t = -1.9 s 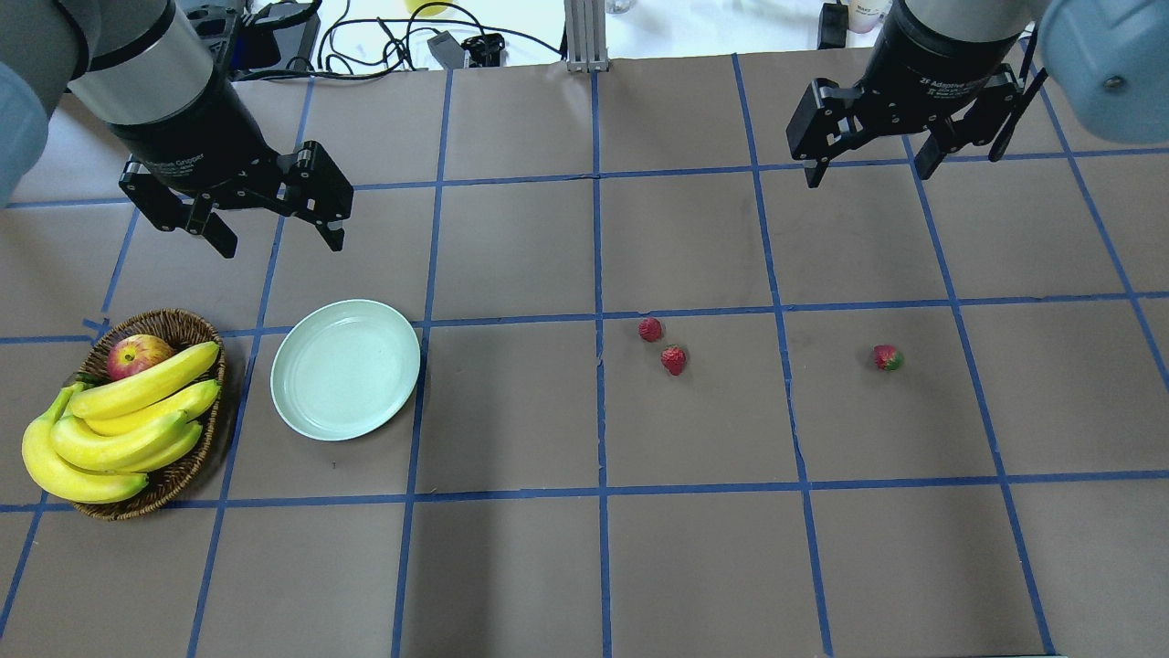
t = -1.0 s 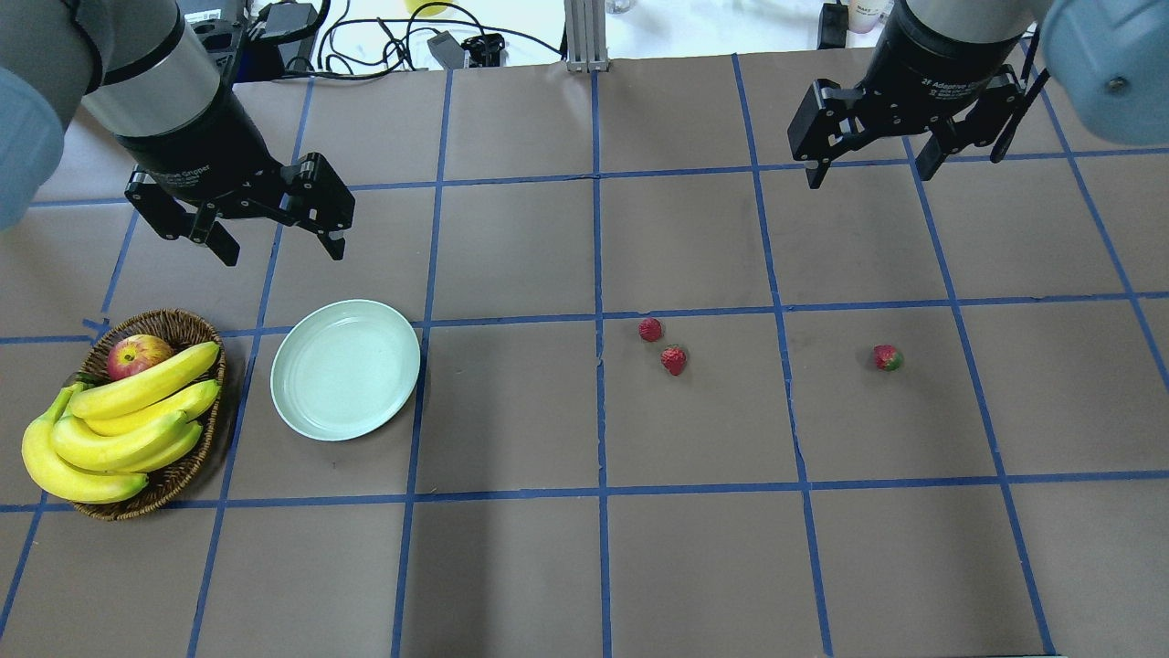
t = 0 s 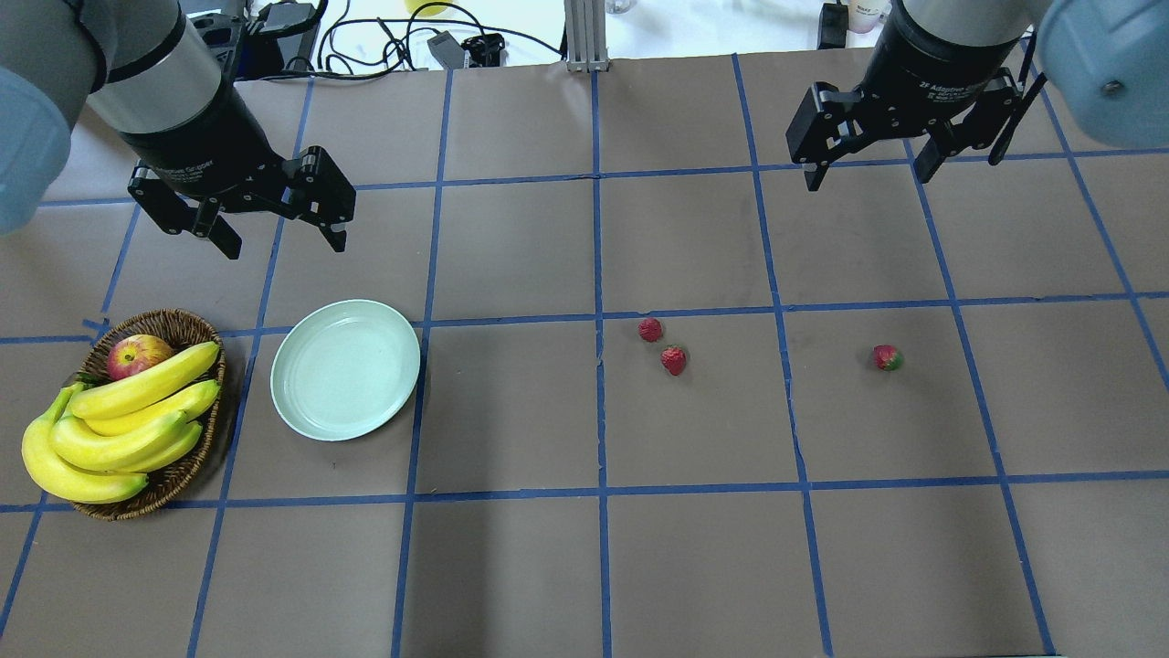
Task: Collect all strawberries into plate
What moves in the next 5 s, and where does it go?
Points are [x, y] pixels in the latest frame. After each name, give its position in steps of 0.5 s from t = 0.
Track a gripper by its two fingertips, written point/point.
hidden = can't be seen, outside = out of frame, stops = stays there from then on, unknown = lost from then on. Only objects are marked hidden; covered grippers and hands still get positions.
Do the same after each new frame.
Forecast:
red strawberry: [650, 329] [650, 329] [650, 329] [650, 329] [650, 329] [650, 329] [650, 329] [619, 326] [550, 327] [510, 356] [486, 372]
robot's right gripper: [814, 182]/[915, 175] [813, 181]/[913, 175] [798, 208]/[892, 202] [715, 251]/[791, 254] [644, 265]/[710, 271] [622, 319]/[682, 320] [630, 335]/[670, 334] [623, 332]/[645, 331] [526, 334]/[548, 334] [477, 365]/[499, 365] [464, 356]/[524, 359]

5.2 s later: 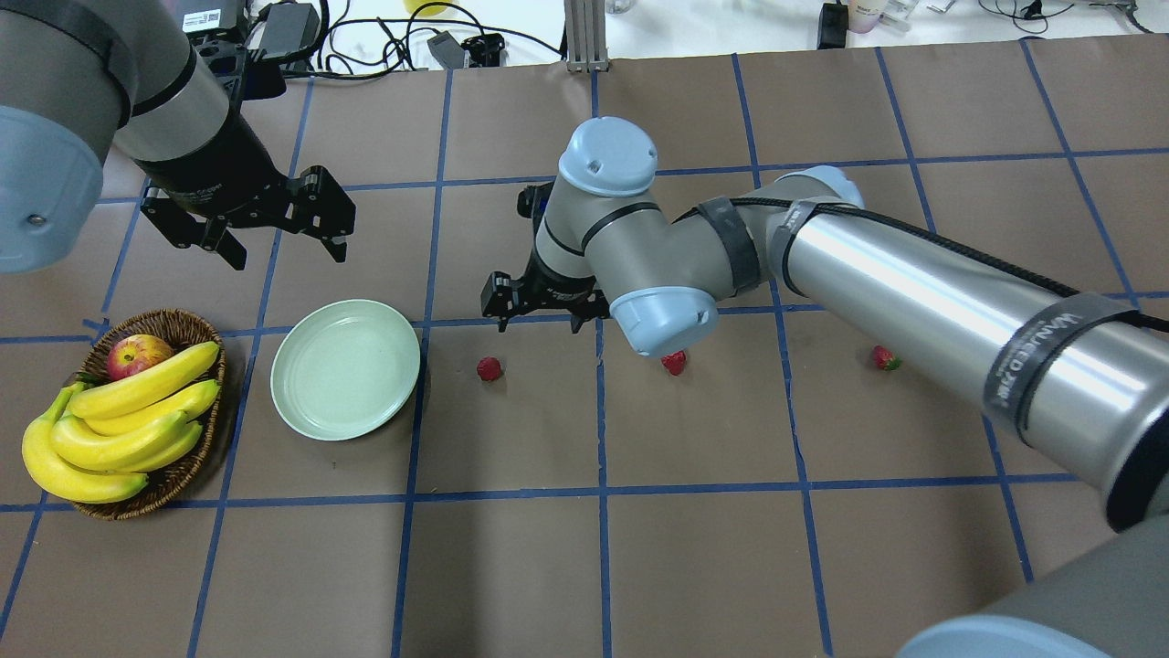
red strawberry: [674, 360] [674, 360] [674, 360] [671, 360] [653, 362] [590, 363] [538, 366] [524, 377] [513, 386] stops
robot's left gripper: [248, 264]/[340, 255] [279, 278]/[364, 265] [277, 294]/[360, 278] [272, 304]/[355, 287] [262, 303]/[347, 285] [264, 311]/[347, 293] [266, 313]/[349, 295] [286, 305]/[366, 285] [368, 289]/[436, 269] [441, 319]/[504, 316] [462, 360]/[519, 369]
robot's right gripper: [508, 325]/[575, 327] [641, 323]/[709, 317] [654, 343]/[714, 340] [656, 364]/[705, 362] [635, 366]/[658, 367] [537, 356]/[558, 362] [525, 355]/[561, 367] [558, 329]/[620, 342] [714, 313]/[779, 299] [846, 325]/[910, 306] [864, 367]/[920, 347]

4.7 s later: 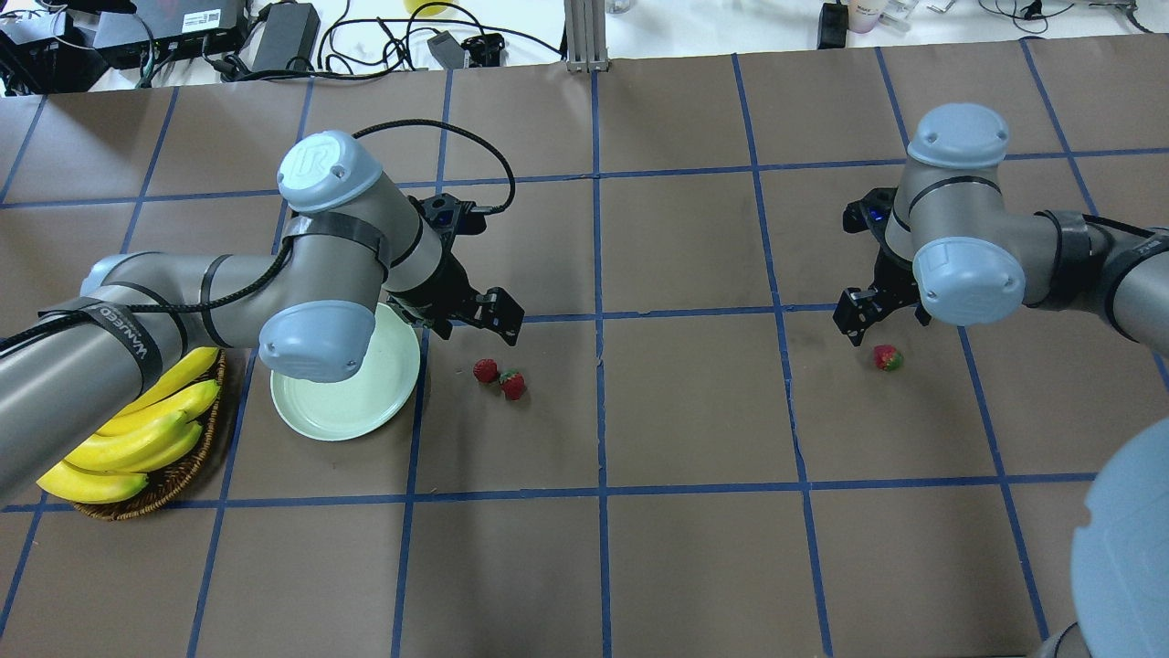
red strawberry: [486, 371] [486, 371] [487, 368] [488, 367] [491, 371] hidden hidden [495, 347] stops
red strawberry: [513, 386] [513, 386] [513, 386] [513, 386] [513, 385] [512, 378] hidden hidden hidden hidden [363, 369]
red strawberry with green top: [886, 356] [886, 356] hidden hidden hidden hidden hidden [517, 413] stops
robot's left gripper: [453, 336]/[513, 340] [470, 369]/[526, 377] [480, 378]/[534, 386] [476, 352]/[531, 360] [477, 373]/[532, 380] [487, 379]/[528, 384] [495, 360]/[515, 363] [451, 343]/[472, 344] [354, 314]/[375, 312] [343, 346]/[365, 344] [320, 335]/[378, 322]
robot's right gripper: [859, 341]/[922, 322] [870, 375]/[915, 359] [875, 372]/[897, 365] [763, 362]/[784, 362] [631, 360]/[649, 365] [582, 369]/[599, 376] [555, 376]/[585, 385] [572, 366]/[623, 376] [672, 311]/[737, 303] [764, 177]/[855, 155] [765, 124]/[865, 101]

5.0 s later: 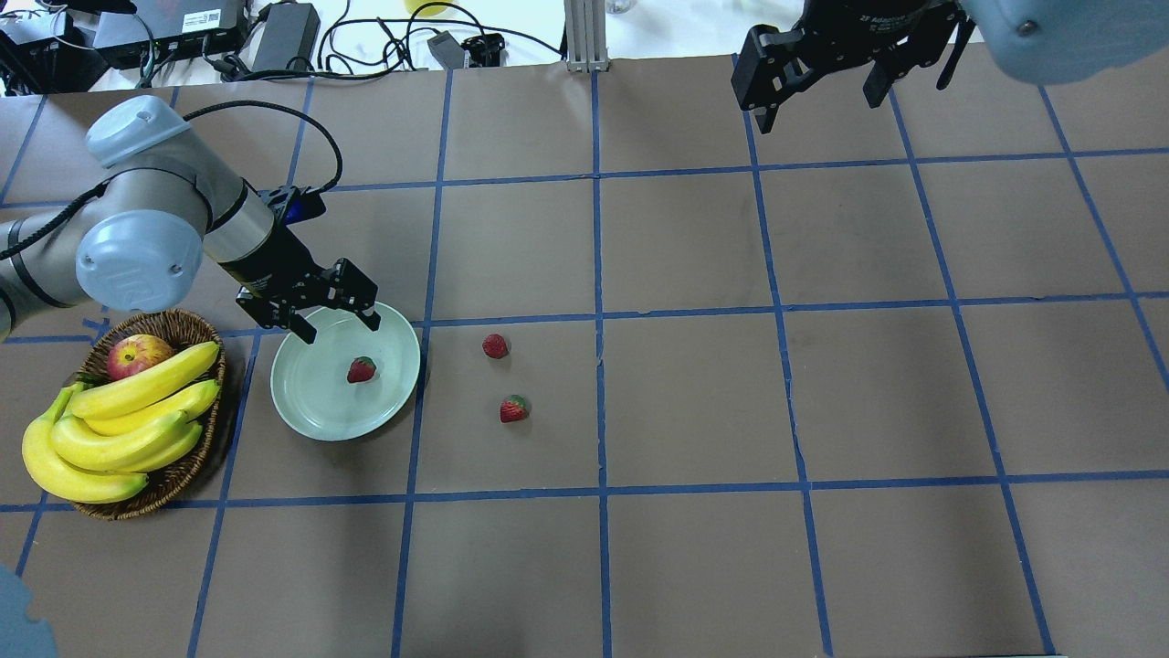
red strawberry: [495, 345] [495, 345] [495, 345] [495, 345] [495, 345] [497, 349] hidden hidden [349, 225] [336, 223] [334, 224]
red strawberry: [362, 369] [385, 373] [395, 387] stops
robot's left gripper: [320, 339]/[377, 327] [383, 282]/[447, 268] [433, 294]/[492, 270] [456, 342]/[514, 320] [469, 364]/[523, 345] [494, 364]/[516, 356] [489, 338]/[505, 333] [401, 322]/[411, 320] [369, 355]/[369, 355] [345, 327]/[360, 323] [284, 256]/[346, 247]
robot's right gripper: [766, 124]/[866, 101] [765, 127]/[868, 121] [778, 126]/[881, 123] [812, 119]/[917, 121] [811, 160]/[917, 164] [811, 139]/[916, 143] [806, 132]/[908, 132] stops

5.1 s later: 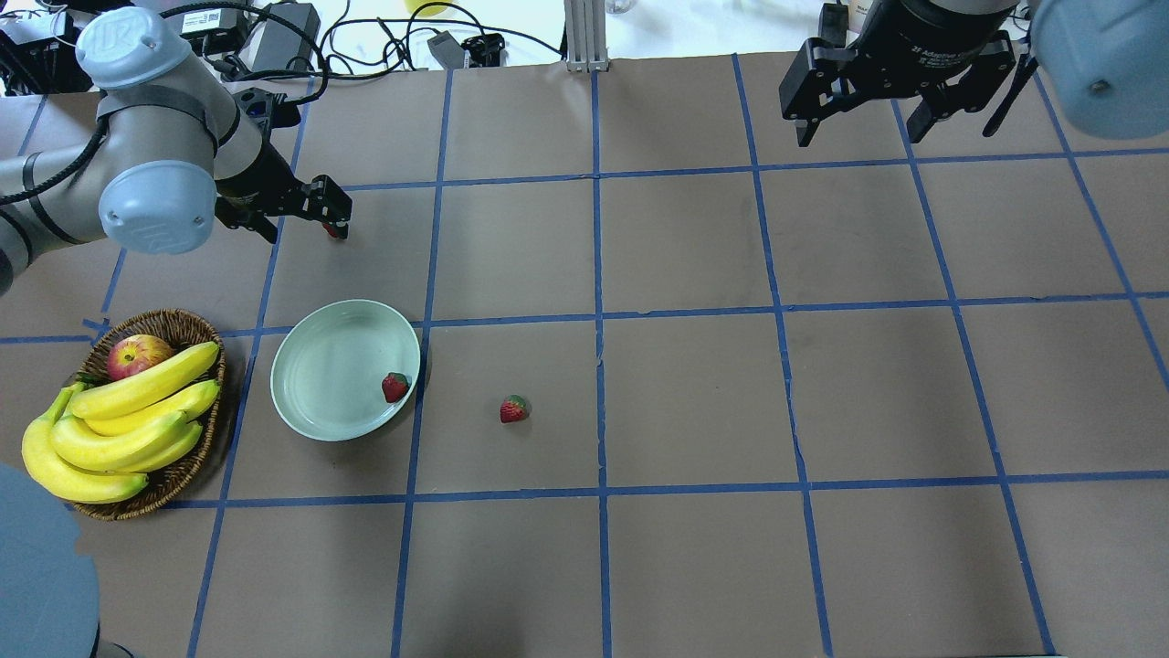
red strawberry: [334, 225] [334, 225] [334, 225] [334, 225] [328, 223] [313, 233] [324, 297] [310, 351] [301, 385] stops
robot's left gripper: [279, 240]/[344, 234] [281, 215]/[340, 220] [296, 223]/[351, 228] [306, 225]/[353, 229] [319, 223]/[337, 224] [302, 230]/[321, 230] [317, 313]/[338, 309] [306, 338]/[356, 326] [317, 302]/[385, 286] [419, 311]/[489, 292] [471, 339]/[541, 346]

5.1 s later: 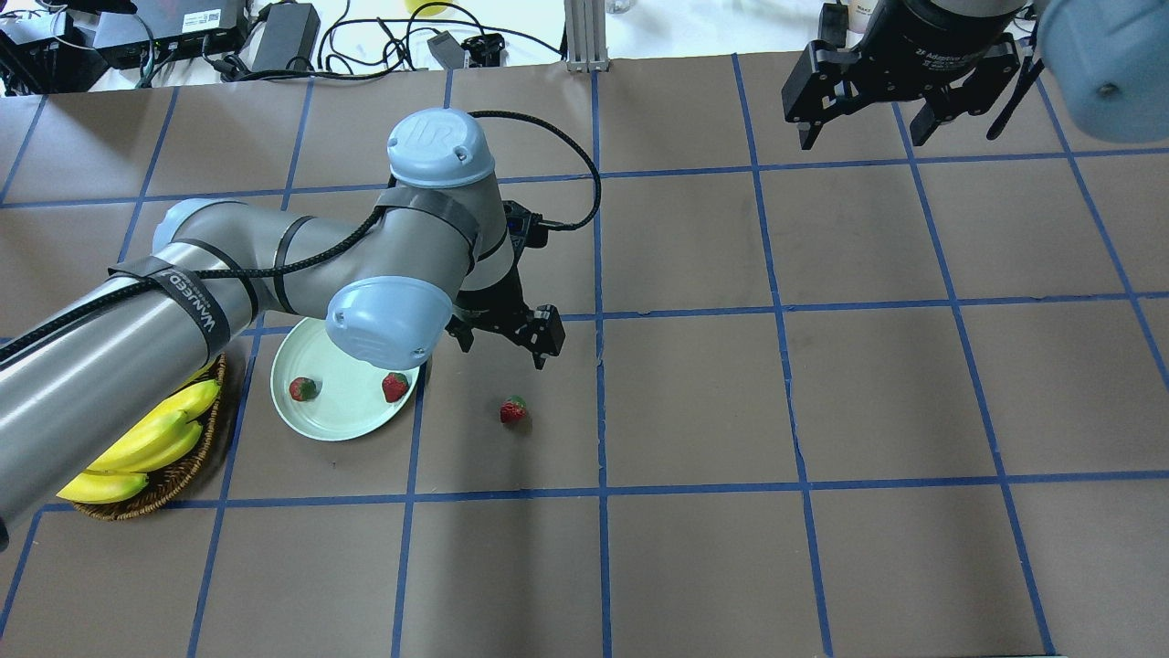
red strawberry with green top: [513, 409] [513, 409] [513, 409] hidden hidden hidden [347, 307] [370, 332] [373, 345] stops
robot's left gripper: [471, 346]/[539, 360] [467, 381]/[525, 411] [482, 393]/[537, 422] [494, 413]/[533, 434] [507, 397]/[525, 406] [435, 303]/[454, 310] [345, 311]/[364, 312] [322, 345]/[367, 339] [265, 293]/[333, 284] [187, 236]/[273, 220] [157, 227]/[251, 210]

